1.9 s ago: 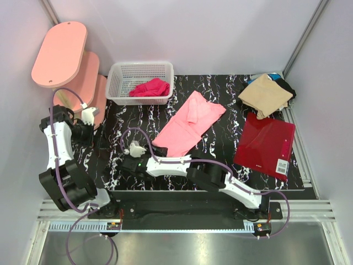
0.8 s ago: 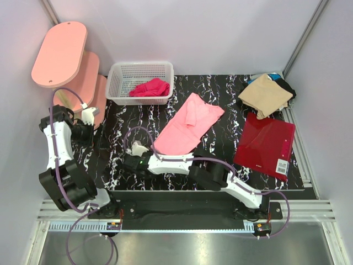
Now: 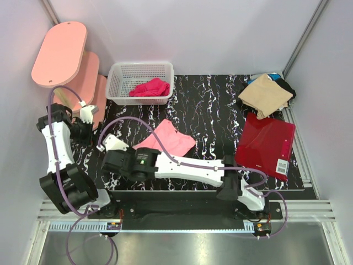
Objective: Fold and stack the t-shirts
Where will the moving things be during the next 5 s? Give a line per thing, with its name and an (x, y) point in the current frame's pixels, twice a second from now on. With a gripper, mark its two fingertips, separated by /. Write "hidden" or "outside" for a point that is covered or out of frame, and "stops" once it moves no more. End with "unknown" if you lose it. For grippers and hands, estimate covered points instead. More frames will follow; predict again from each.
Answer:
pink t-shirt: (164, 146) (160, 151) (158, 154) (159, 150) (162, 151) (164, 150) (167, 146) (167, 146) (166, 147) (165, 150) (164, 150)
robot's left gripper: (93, 142)/(108, 145) (91, 138)/(107, 142) (92, 138)/(108, 141) (94, 138)/(109, 141) (94, 138)/(109, 141) (114, 141)/(126, 149) (140, 145)/(149, 157) (159, 153)/(165, 166) (160, 154)/(166, 167) (152, 155)/(156, 170) (150, 146)/(155, 161)
robot's right gripper: (137, 158)/(137, 158) (141, 156)/(141, 156) (159, 142)/(159, 142) (162, 135)/(162, 135) (173, 143)/(173, 143) (171, 140)/(185, 134) (176, 114)/(187, 118) (165, 120)/(172, 127) (164, 129)/(171, 136) (169, 136)/(176, 143) (177, 130)/(186, 136)

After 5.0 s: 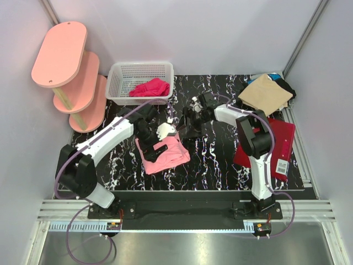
pink t-shirt: (164, 150) (164, 150) (164, 152) (164, 153) (183, 124) (212, 85) (240, 82) (256, 83) (258, 95) stops
robot's left gripper: (150, 146)/(155, 161) (141, 147)/(149, 160) (141, 148)/(149, 160) (142, 149)/(150, 161) (122, 132)/(134, 144) (109, 138)/(123, 149) (109, 140)/(122, 150) stops
robot's right gripper: (175, 131)/(185, 137) (181, 132)/(189, 137) (168, 145)/(177, 149) (168, 153)/(169, 154) (183, 128)/(183, 128) (214, 78)/(214, 78) (248, 73)/(248, 73) (258, 83)/(258, 83) (274, 89)/(278, 105) (269, 77)/(275, 92) (254, 78)/(259, 90)

